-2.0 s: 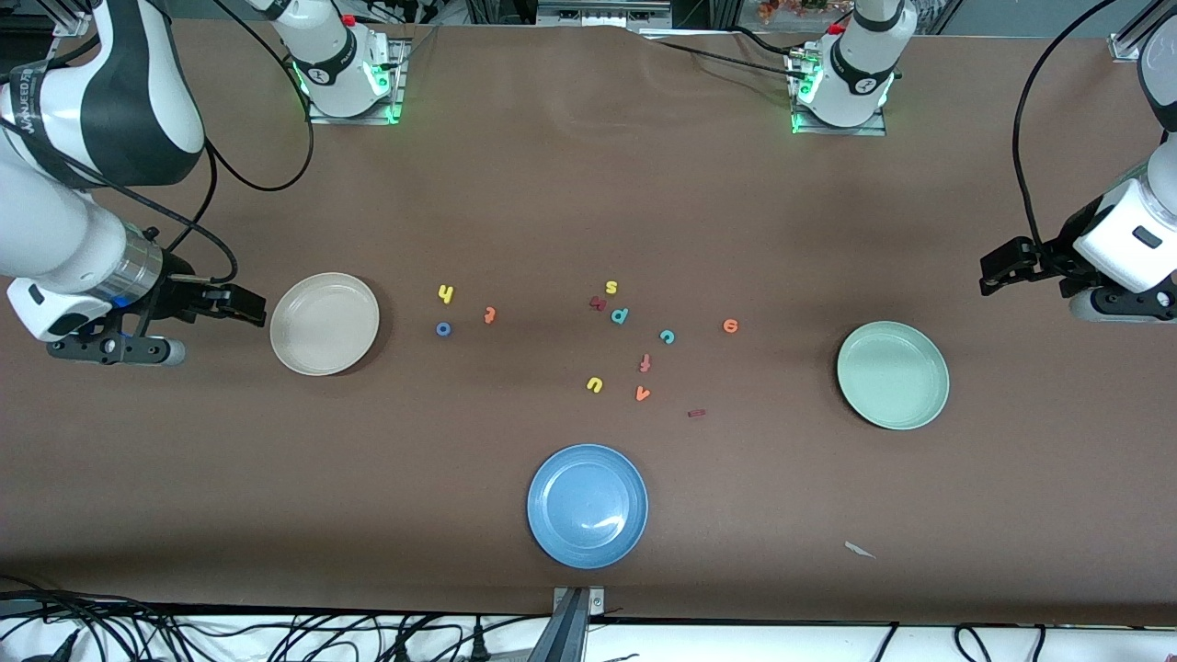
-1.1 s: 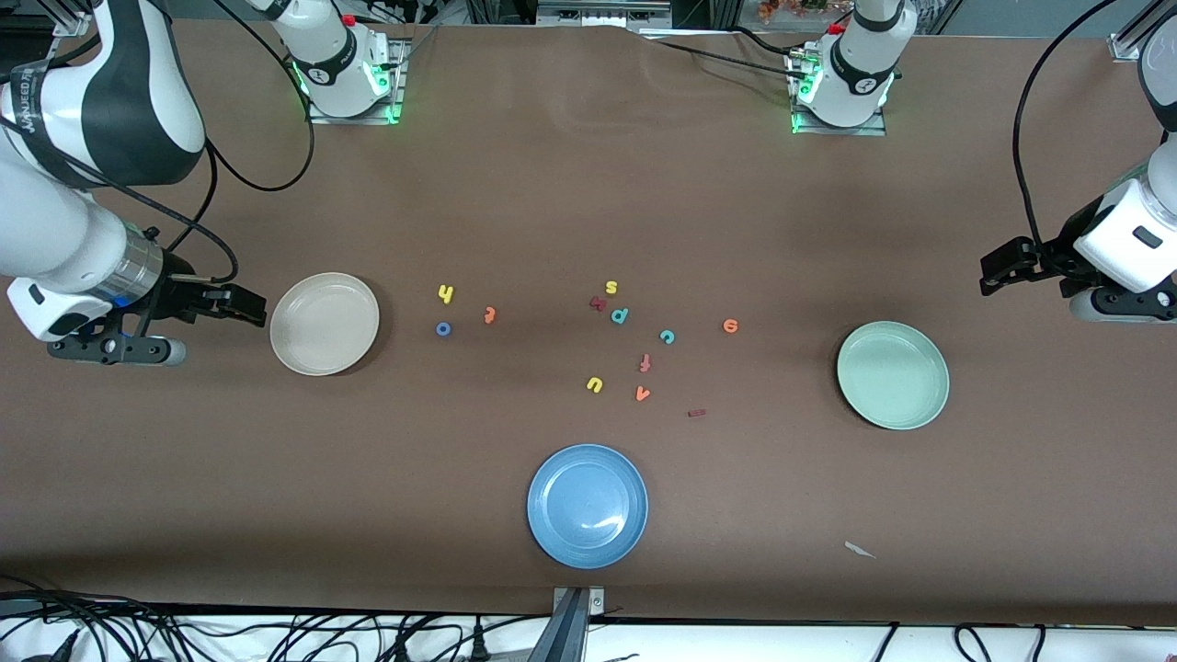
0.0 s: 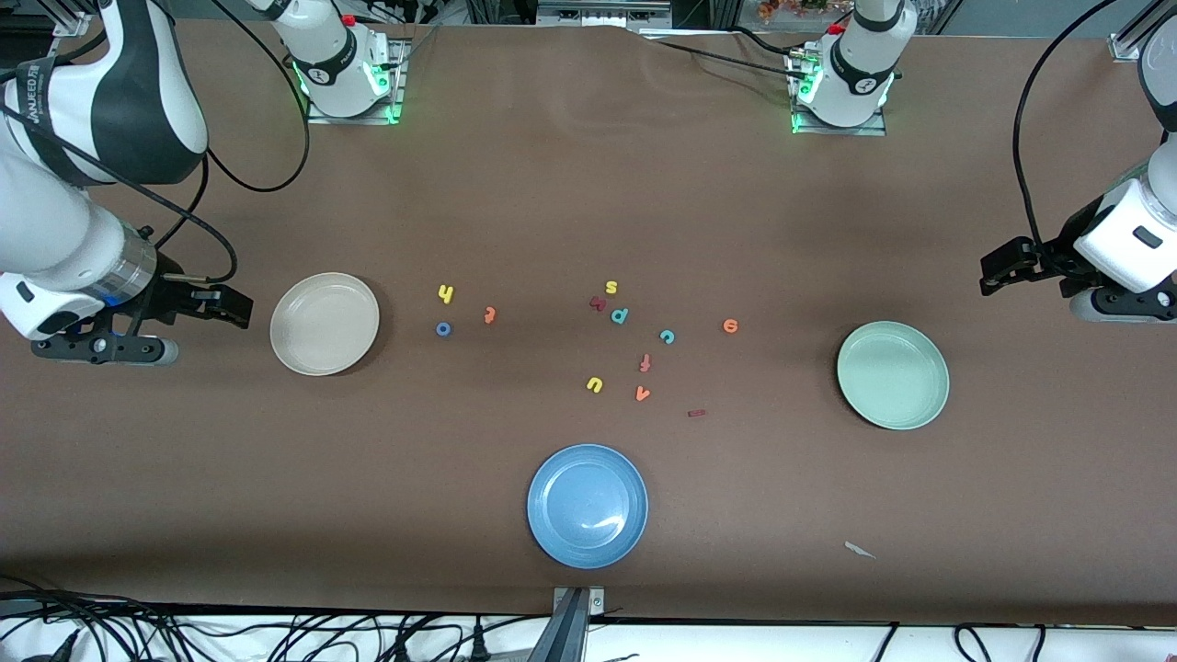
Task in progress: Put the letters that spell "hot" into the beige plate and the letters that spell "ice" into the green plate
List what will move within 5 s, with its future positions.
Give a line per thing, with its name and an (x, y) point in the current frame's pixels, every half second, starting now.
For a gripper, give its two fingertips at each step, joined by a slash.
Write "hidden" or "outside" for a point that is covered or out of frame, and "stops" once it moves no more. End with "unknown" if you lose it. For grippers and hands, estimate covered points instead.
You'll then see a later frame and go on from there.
robot's right gripper: (177, 320)/(245, 323) (178, 319)/(246, 323) (179, 319)/(247, 323) (187, 319)/(255, 321) (188, 318)/(255, 320) (195, 317)/(262, 318) (195, 317)/(262, 318) (196, 316)/(263, 318) (198, 315)/(264, 317) (216, 313)/(282, 315) (300, 311)/(362, 312)

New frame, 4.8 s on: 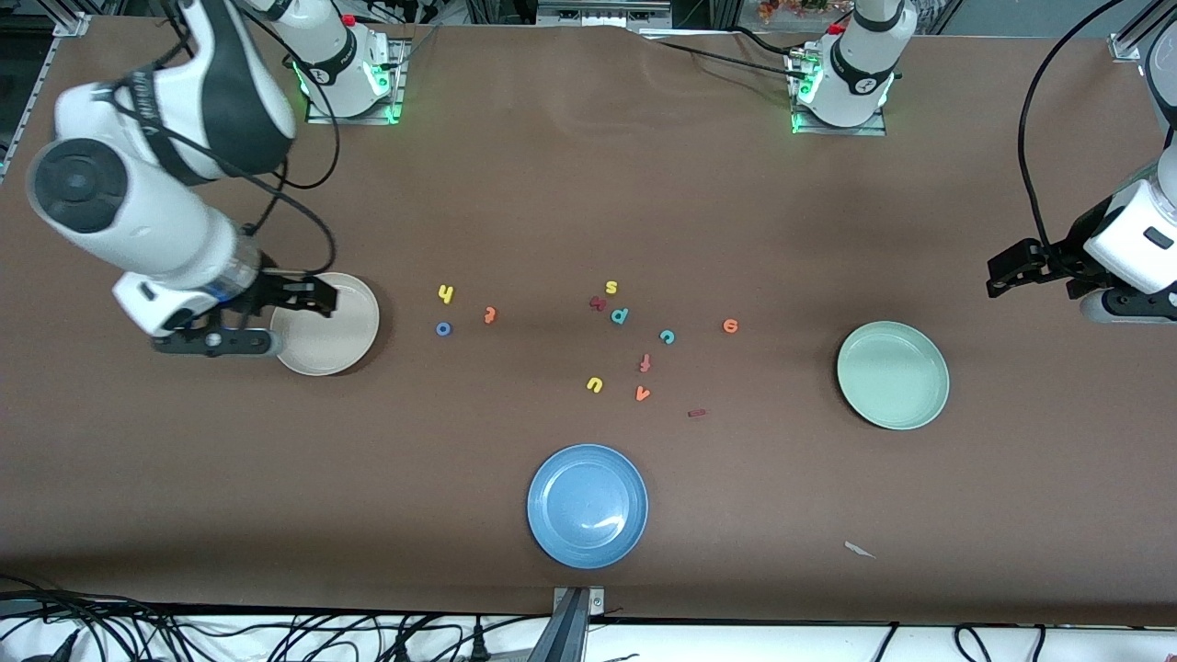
robot's left gripper: (991, 290)/(1065, 290) (988, 298)/(1061, 298) (886, 332)/(948, 329) (787, 348)/(840, 345) (725, 339)/(773, 337) (705, 332)/(752, 332) (710, 325)/(752, 326) (714, 324)/(746, 325) (718, 324)/(741, 325) (720, 324)/(736, 325) (732, 328)/(746, 328)
robot's right gripper: (265, 311)/(329, 312) (336, 308)/(396, 312) (362, 295)/(417, 302) (402, 292)/(450, 299) (419, 293)/(458, 298) (431, 291)/(461, 295) (436, 292)/(460, 295) stops

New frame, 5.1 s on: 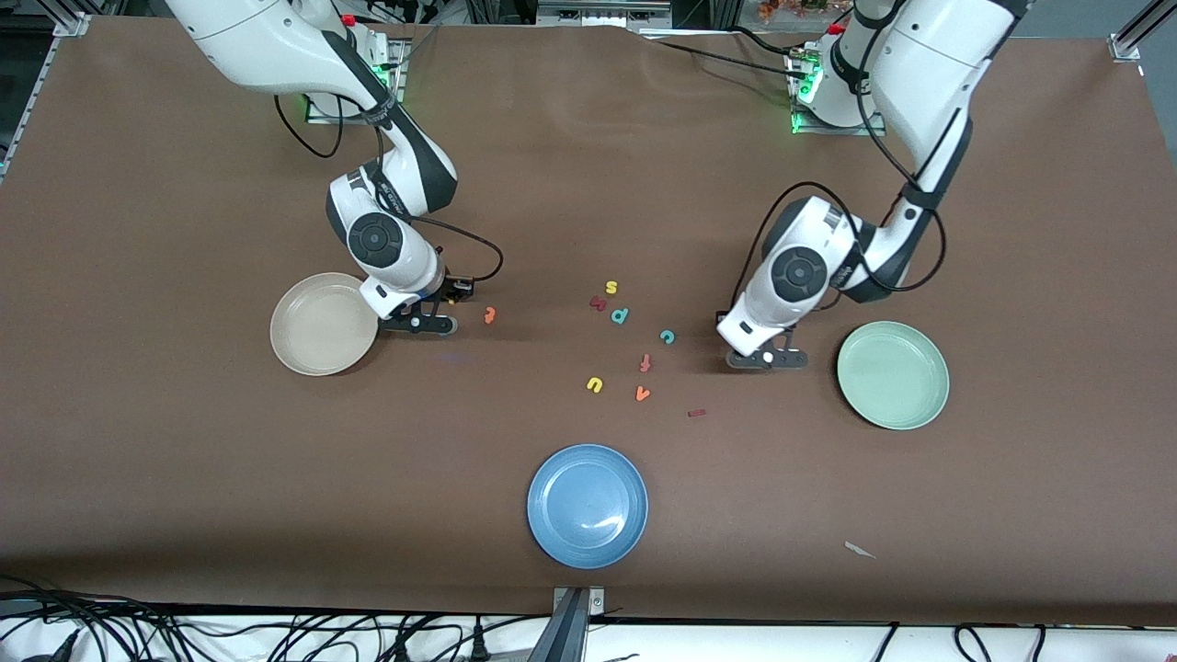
yellow letter h: (445, 292) hidden hidden (303, 331) hidden hidden hidden hidden (300, 331) stops
robot's left gripper: (737, 330)/(752, 329) (793, 350)/(809, 351) (871, 370)/(887, 374) (893, 368)/(923, 376) (862, 381)/(916, 389) (770, 381)/(822, 377) (716, 371)/(765, 360) (664, 353)/(710, 343) (650, 334)/(693, 328) stops
robot's right gripper: (444, 296)/(456, 297) (424, 294)/(437, 295) (334, 312)/(348, 312) (294, 326)/(308, 324) (284, 329)/(330, 324) (351, 322)/(399, 323) (398, 329)/(442, 333) (421, 328)/(463, 331) (432, 328)/(464, 330) (438, 330)/(458, 331) (441, 331)/(454, 331)

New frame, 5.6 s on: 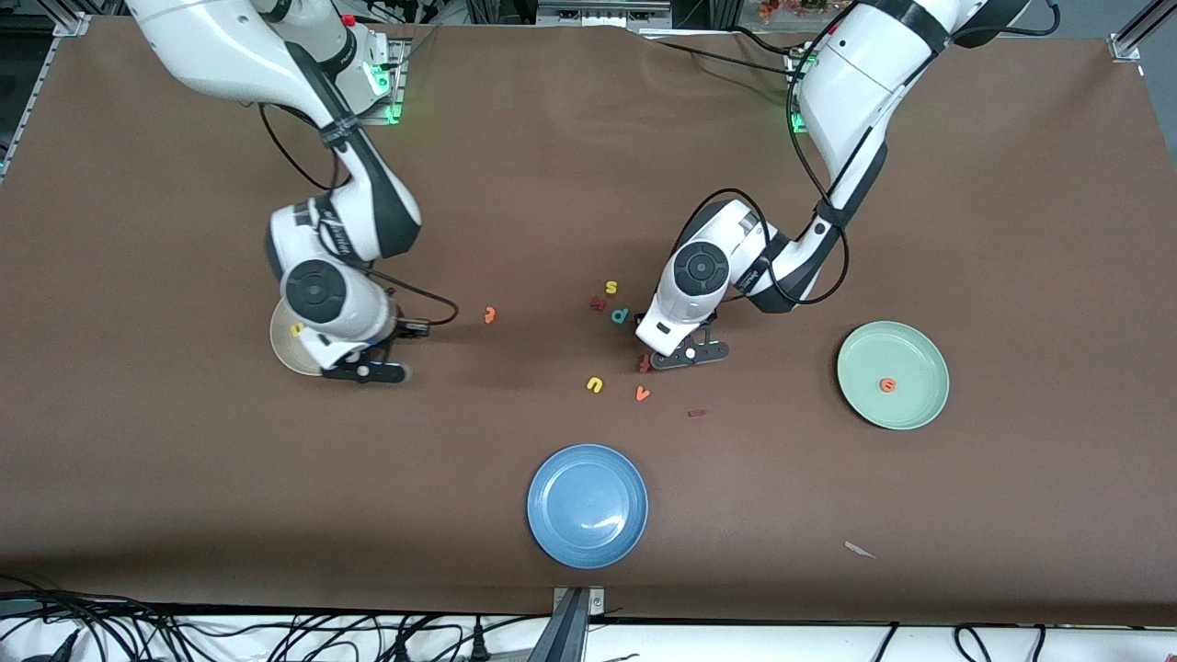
robot's left gripper: (654, 331)/(683, 326) (655, 331)/(678, 327) (655, 333)/(676, 329) (655, 337)/(675, 333) (658, 338)/(672, 335) (658, 341)/(672, 339) (680, 352)/(694, 348) (766, 359)/(782, 357) (855, 369)/(871, 370) (903, 372)/(922, 374) (867, 380)/(919, 381)
robot's right gripper: (396, 333)/(410, 334) (321, 324)/(336, 324) (310, 319)/(341, 316) (341, 330)/(390, 328) (421, 311)/(469, 318) (464, 308)/(508, 315) (474, 311)/(505, 316) (480, 313)/(503, 317) (485, 315)/(498, 317) (480, 317)/(489, 319) (401, 314)/(410, 316)

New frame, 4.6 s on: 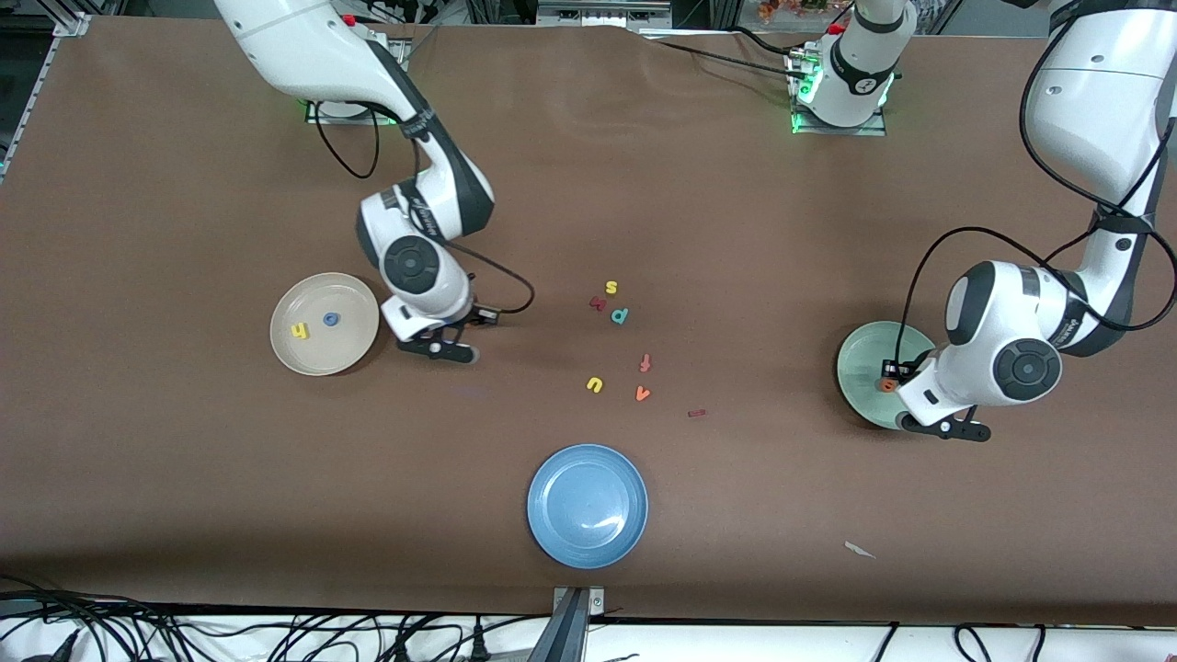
robot's left gripper: (892, 372)/(919, 375) (850, 382)/(902, 380) (786, 384)/(834, 367) (741, 391)/(779, 358) (720, 415)/(741, 369) (712, 432)/(722, 384) (705, 430)/(711, 383) (700, 435)/(703, 388) (700, 434)/(702, 389) (693, 429)/(695, 387) (690, 423)/(691, 396)
robot's right gripper: (467, 318)/(476, 320) (383, 315)/(392, 317) (345, 314)/(355, 315) (335, 314)/(368, 317) (295, 324)/(349, 327) (228, 319)/(289, 321) (231, 320)/(293, 321) (220, 322)/(282, 324) (187, 327)/(252, 327) (176, 314)/(240, 315) (177, 308)/(241, 310)

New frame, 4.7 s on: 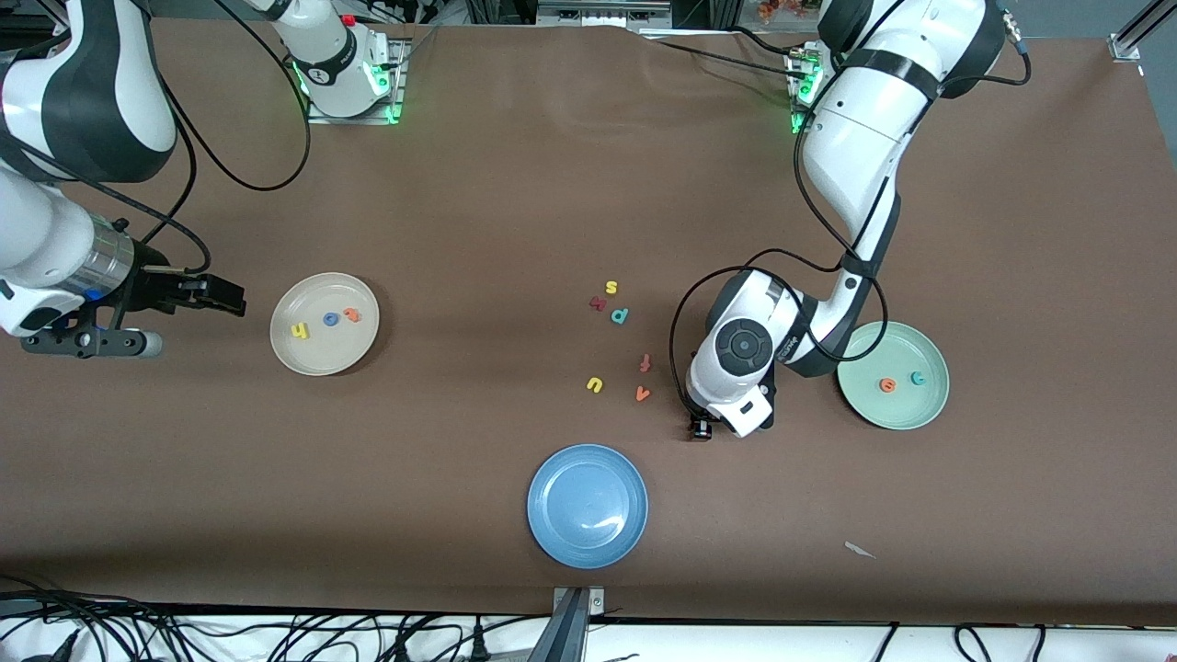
robot's left gripper: (692, 428)/(693, 389) (690, 421)/(691, 399) (690, 418)/(690, 403) (690, 411)/(691, 406) (699, 410)/(699, 405) (741, 390)/(744, 386) (814, 378)/(820, 375) (890, 379)/(896, 378) (906, 368)/(931, 368) (914, 368)/(971, 367) (955, 332)/(1017, 328)

